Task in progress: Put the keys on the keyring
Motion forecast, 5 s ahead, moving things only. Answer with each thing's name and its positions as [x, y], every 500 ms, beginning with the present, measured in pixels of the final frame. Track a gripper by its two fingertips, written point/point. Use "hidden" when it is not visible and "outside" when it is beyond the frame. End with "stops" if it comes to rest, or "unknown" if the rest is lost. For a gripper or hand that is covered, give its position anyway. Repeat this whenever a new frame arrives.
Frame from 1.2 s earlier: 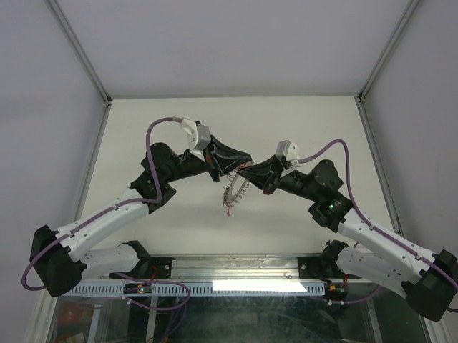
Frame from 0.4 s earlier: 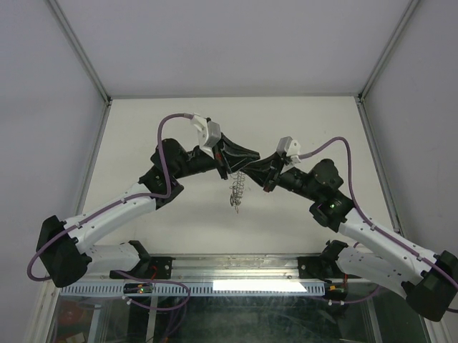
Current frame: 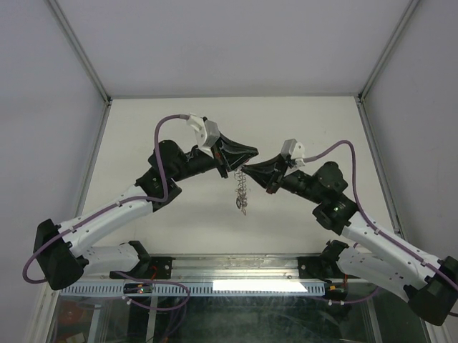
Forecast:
metal keyring disc with wire loops: [241, 184] [241, 183] [241, 182] [243, 184] [244, 185] [245, 184] [245, 180] [248, 177] [250, 174] [251, 175] [254, 181]
key with red tag: hidden hidden [239, 162] [236, 163] [236, 165] [238, 165] [242, 163] [243, 165] [244, 166] [247, 162] [250, 170]
robot's left gripper: [258, 150]/[258, 151] [254, 147]/[254, 148] [247, 147]/[247, 148] [243, 151]/[243, 152] [243, 152]/[244, 152] [245, 154]/[245, 155] [247, 152]/[247, 153] [250, 150]/[251, 151] [246, 149]/[249, 160] [222, 132]/[234, 145] [193, 131]/[217, 140]
robot's right gripper: [242, 167]/[242, 167] [241, 172]/[241, 172] [242, 172]/[242, 172] [244, 173]/[244, 173] [246, 169]/[246, 169] [247, 167]/[247, 167] [247, 166]/[247, 166] [251, 158]/[251, 158] [254, 155]/[254, 155] [250, 153]/[250, 153] [260, 166]/[260, 166]

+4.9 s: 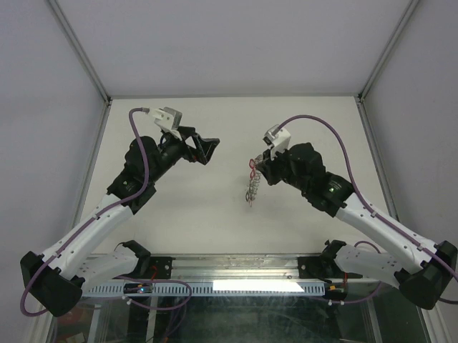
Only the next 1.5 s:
metal keyring disc with wire loops: [255, 178] [253, 188] [263, 187] [273, 185]
key with red tag: [252, 166] [244, 179] [271, 177] [296, 176]
robot's left gripper: [196, 129]/[218, 139] [190, 136]/[214, 143] [185, 141]/[210, 146] [172, 145]/[197, 145]
robot's right gripper: [257, 164]/[257, 164] [250, 173]/[250, 173] [256, 161]/[256, 161] [266, 149]/[277, 148]

